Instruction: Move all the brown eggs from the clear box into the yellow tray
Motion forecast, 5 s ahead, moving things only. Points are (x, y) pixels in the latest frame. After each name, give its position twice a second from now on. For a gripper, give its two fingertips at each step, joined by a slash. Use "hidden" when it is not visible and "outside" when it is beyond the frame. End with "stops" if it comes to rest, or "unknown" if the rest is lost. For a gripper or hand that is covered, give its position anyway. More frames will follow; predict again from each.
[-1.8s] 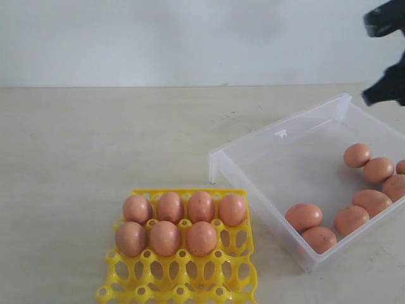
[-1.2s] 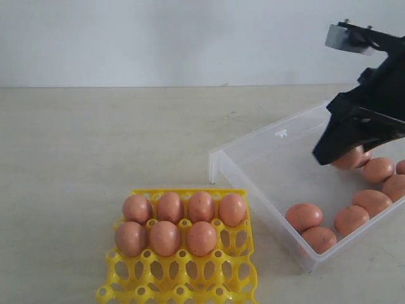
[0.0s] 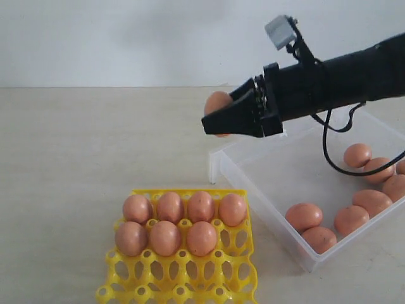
brown egg: (220, 114) (248, 188) (230, 227) (221, 232) (231, 219) (225, 214) (223, 215) (225, 220) (224, 217) (220, 219) (220, 224)
robot's right gripper: (205, 123)/(210, 112) (235, 198)/(237, 186) (214, 266)/(211, 244) (212, 254)/(211, 232) (221, 238)/(222, 215) (215, 234)/(218, 212) (213, 235)/(215, 214) (215, 240)/(216, 218) (216, 238)/(216, 214) (211, 239)/(212, 214) (211, 245)/(211, 219)

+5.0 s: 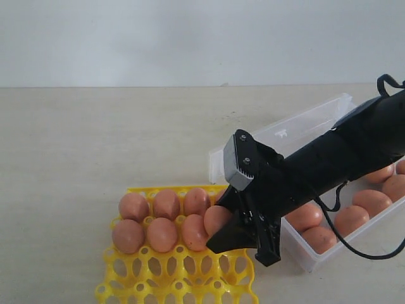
brown egg: (220, 224) (221, 220) (227, 223) (231, 225) stops
robot's right gripper: (211, 245)/(211, 219) (212, 241)/(213, 216) (199, 235)/(207, 197) (188, 122)/(189, 120) outside (292, 25)/(292, 25) outside (368, 89)/(368, 89) (318, 131)/(338, 132) (294, 187)/(301, 174) (305, 202)/(298, 184)

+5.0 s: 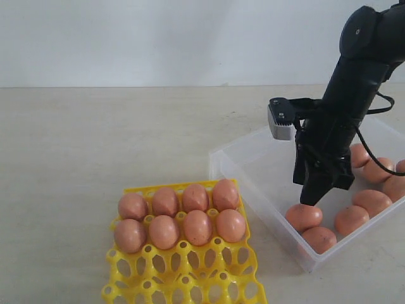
brown egg: (304, 217) (304, 217) (304, 217) (304, 217) (298, 216) (294, 208) (288, 185) (283, 167) hidden hidden hidden
robot's right gripper: (305, 202)/(298, 184) (315, 220)/(305, 201) (311, 213)/(302, 194) (310, 213)/(301, 193) (305, 233)/(297, 214) (298, 231)/(296, 215) (264, 181)/(276, 172) (281, 170)/(299, 161) (379, 11)/outside outside (135, 4)/(149, 14)

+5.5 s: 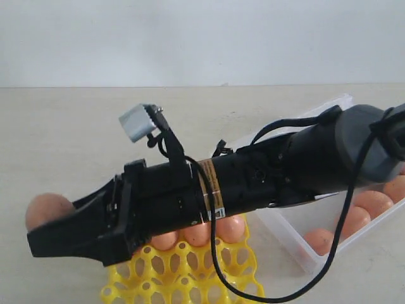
brown egg: (52, 219) (115, 265) (120, 263) (121, 261) (121, 263) (121, 270) (125, 272) stops
robot's right gripper: (33, 244)/(53, 224) (107, 290)/(119, 261) (114, 288)/(126, 259) (113, 284)/(126, 257) (112, 284)/(126, 256) (106, 294)/(124, 254) (97, 273)/(117, 238) (159, 106)/(159, 105) outside outside outside

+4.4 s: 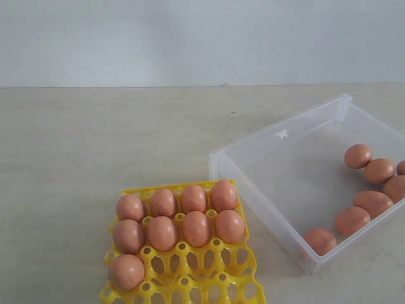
brown egg: (358, 156) (358, 156) (358, 156) (358, 156) (358, 156) (358, 156) (358, 156) (358, 156) (358, 157) (357, 157) (360, 148)
brown egg: (380, 171) (380, 171) (380, 171) (380, 171) (380, 171) (380, 171) (380, 171) (380, 171) (378, 172) (370, 177) (372, 177)
robot's right gripper: outside outside outside outside outside outside (348, 124)/(366, 128) (347, 133)/(376, 141) (345, 139)/(373, 150) (339, 158)/(366, 170) (341, 159)/(364, 168)

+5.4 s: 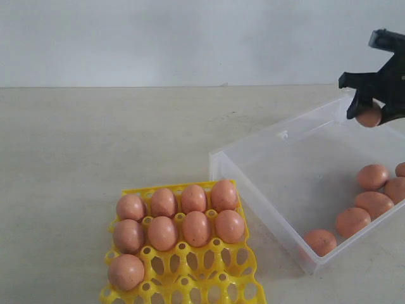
brown egg: (368, 114) hidden hidden hidden hidden (155, 215) (147, 235) (152, 242) (144, 275) (150, 265) (154, 259)
robot's right gripper: (351, 113)/(374, 118) (355, 19)/(385, 16) outside outside (106, 113)/(124, 98) (138, 238)/(154, 215) (131, 257)/(147, 236) (142, 254)/(159, 234) outside/(143, 284) (142, 283)/(158, 257) (139, 289)/(157, 259)

